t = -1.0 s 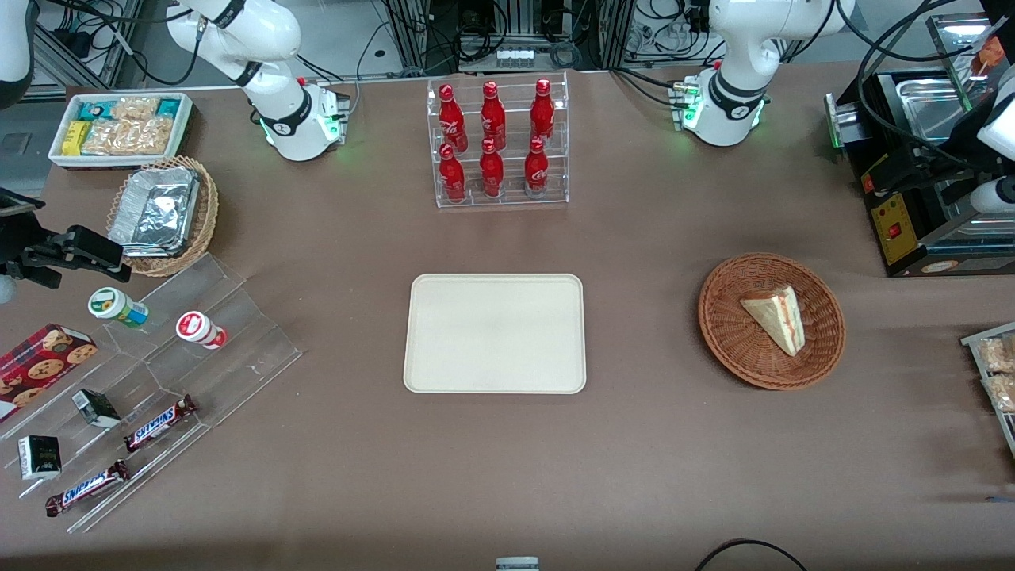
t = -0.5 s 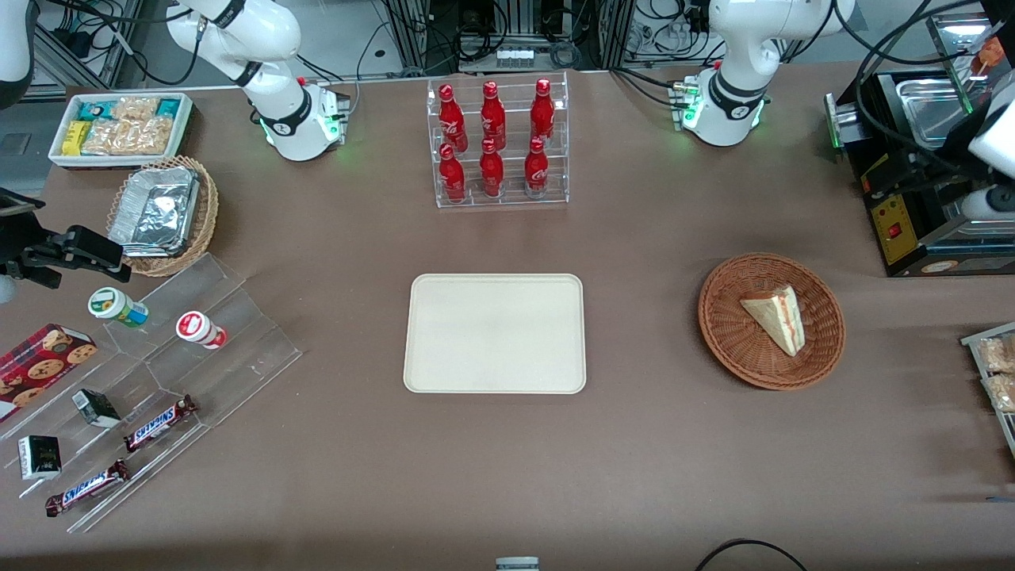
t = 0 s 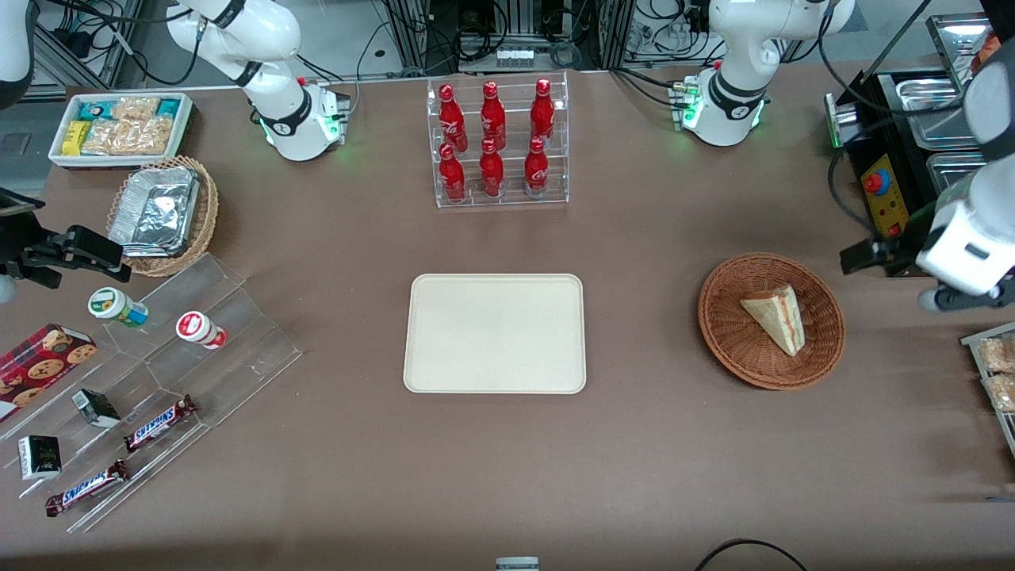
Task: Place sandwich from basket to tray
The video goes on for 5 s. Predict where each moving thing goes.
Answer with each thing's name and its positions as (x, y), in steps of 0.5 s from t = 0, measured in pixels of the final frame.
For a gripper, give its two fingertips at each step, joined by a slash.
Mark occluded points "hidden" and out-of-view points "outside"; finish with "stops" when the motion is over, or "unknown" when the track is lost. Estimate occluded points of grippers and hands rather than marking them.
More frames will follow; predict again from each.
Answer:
triangular sandwich: (777, 317) (777, 317) (777, 317) (777, 317) (777, 319) (777, 321) (767, 315) (696, 286) (587, 297) (534, 308) (530, 321)
gripper: (846, 269)/(908, 259) (809, 309)/(855, 288) (791, 313)/(826, 288) (781, 316)/(811, 290) (770, 314)/(800, 289) (766, 310)/(780, 298) (771, 295)/(778, 291) (685, 250)/(693, 247) (570, 264)/(578, 262) (528, 277)/(534, 276) (526, 294)/(532, 293)

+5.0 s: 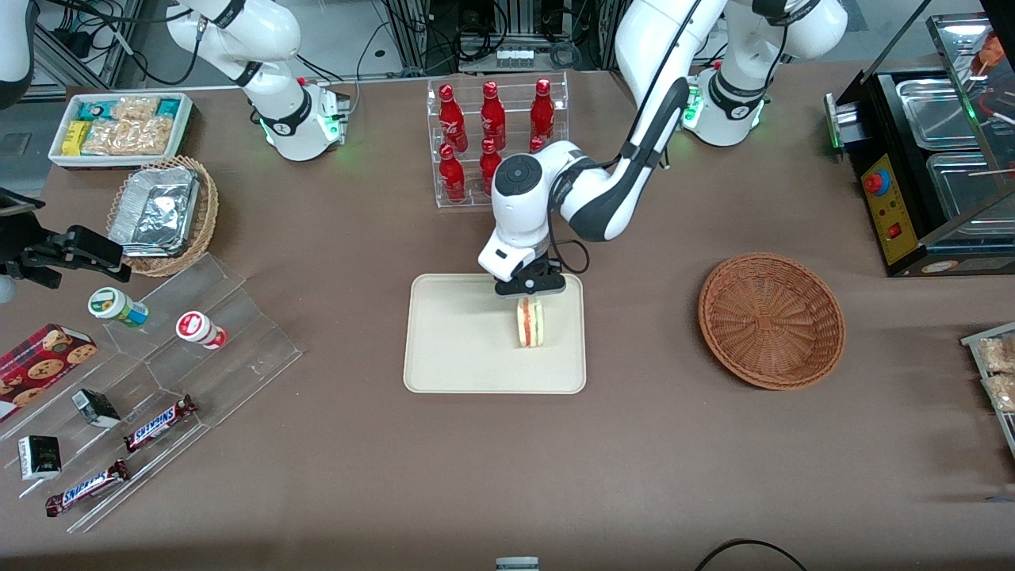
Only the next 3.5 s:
gripper: (526, 292)/(532, 292) (532, 304)/(539, 304) (521, 306)/(550, 302) (543, 268)/(591, 254) (635, 236)/(691, 220) (727, 216)/(787, 204) (802, 205)/(863, 197) (812, 212)/(874, 207)

